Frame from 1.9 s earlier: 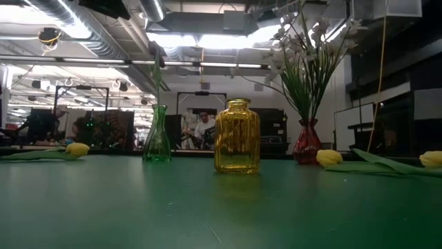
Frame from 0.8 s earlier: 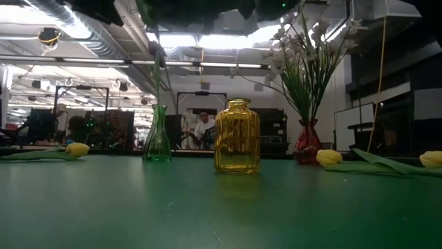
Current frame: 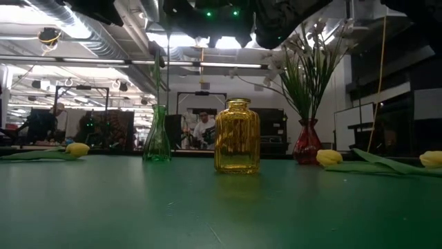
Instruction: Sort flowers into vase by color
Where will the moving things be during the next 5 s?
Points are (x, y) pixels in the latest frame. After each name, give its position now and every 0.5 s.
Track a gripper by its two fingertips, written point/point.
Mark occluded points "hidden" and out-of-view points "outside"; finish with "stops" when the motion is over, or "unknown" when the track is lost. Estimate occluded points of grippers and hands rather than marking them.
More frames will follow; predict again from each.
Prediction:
purple tulip: (168, 42) (172, 41) (170, 48) (168, 56) (166, 64) (166, 71) (165, 77) (163, 80) (163, 81) (169, 83) (170, 83)
robot's right gripper: (170, 20)/(170, 20) (175, 8)/(175, 8) (170, 11)/(170, 11) (168, 23)/(168, 23) (169, 37)/(170, 38) (167, 48)/(167, 48) (167, 63)/(168, 63) (165, 63)/(169, 65) (162, 66)/(171, 70) (168, 53)/(177, 57) (174, 30)/(183, 35)

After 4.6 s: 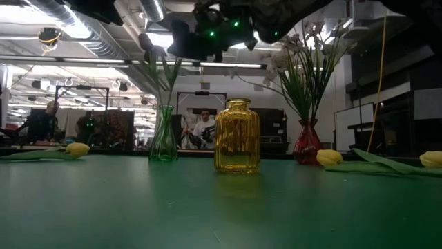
purple tulip: hidden hidden hidden hidden hidden hidden hidden hidden hidden (401, 200) (405, 92)
robot's right gripper: (169, 49)/(178, 54) (180, 21)/(188, 27) (327, 36)/(330, 44) outside outside outside outside outside outside outside (441, 83)/(439, 83)

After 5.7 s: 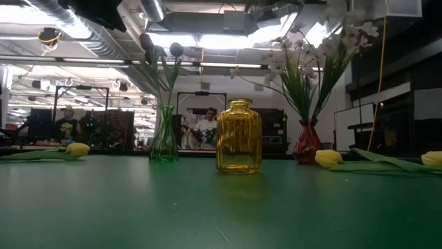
purple tulip: hidden hidden (214, 46) (202, 42) (199, 42) (197, 47) (195, 51) (195, 56) (195, 59) (193, 62) (191, 64)
robot's right gripper: (268, 5)/(268, 5) (243, 13)/(243, 13) (225, 38)/(225, 38) (211, 32)/(211, 32) (201, 28)/(201, 28) (203, 33)/(203, 33) (195, 46)/(195, 45) (200, 46)/(200, 46) (198, 53)/(198, 53) (192, 56)/(191, 54) (191, 59)/(188, 54)

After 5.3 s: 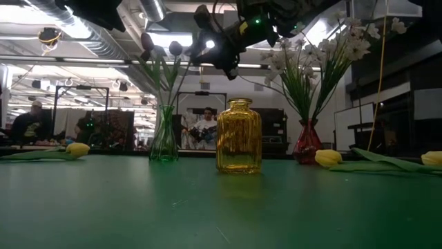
purple tulip: (190, 66) (190, 67) (190, 68) (190, 67) (191, 68) (191, 73) (185, 76) (183, 77) (182, 77) (180, 77) (184, 78)
robot's right gripper: (193, 61)/(187, 52) (193, 66)/(184, 50) (193, 69)/(183, 53) (200, 65)/(190, 50) (198, 60)/(195, 56) (193, 69)/(193, 68) (184, 77)/(183, 74) (188, 77)/(182, 65) (191, 78)/(181, 59) (185, 72)/(174, 50) (200, 84)/(189, 64)

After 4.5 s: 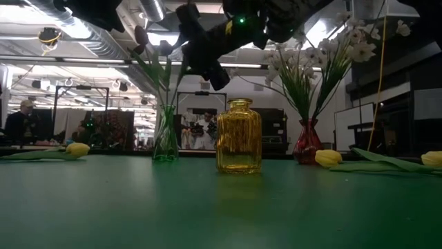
robot's left gripper: (112, 31)/(123, 32) (111, 31)/(122, 33) (109, 33)/(120, 34) (108, 33)/(120, 34) (108, 38)/(120, 38) (109, 39)/(120, 39) (115, 46)/(126, 48) (126, 41)/(132, 41) (122, 14)/(125, 6) (122, 13)/(125, 6) (119, 16)/(122, 11)
robot's right gripper: (185, 72)/(174, 50) (200, 84)/(189, 64) (195, 79)/(188, 55) (280, 31)/(281, 43) (412, 84)/(415, 98) outside (414, 127)/(435, 139) outside (398, 148)/(414, 148) (393, 164)/(408, 161) (388, 175)/(396, 172)

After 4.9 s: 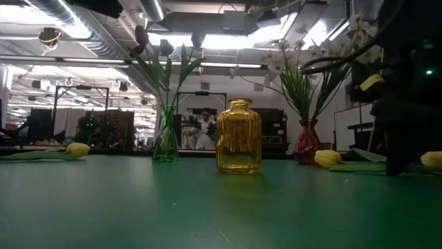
yellow tulip: (374, 164) (358, 157) (330, 90) (293, 28) hidden hidden hidden (247, 28) (240, 41) (232, 54) (237, 64)
robot's right gripper: (389, 175)/(398, 171) (370, 164)/(371, 164) (287, 53)/(288, 53) outside outside outside outside outside (229, 10)/(229, 11) (224, 25)/(225, 33) (220, 28)/(225, 44)

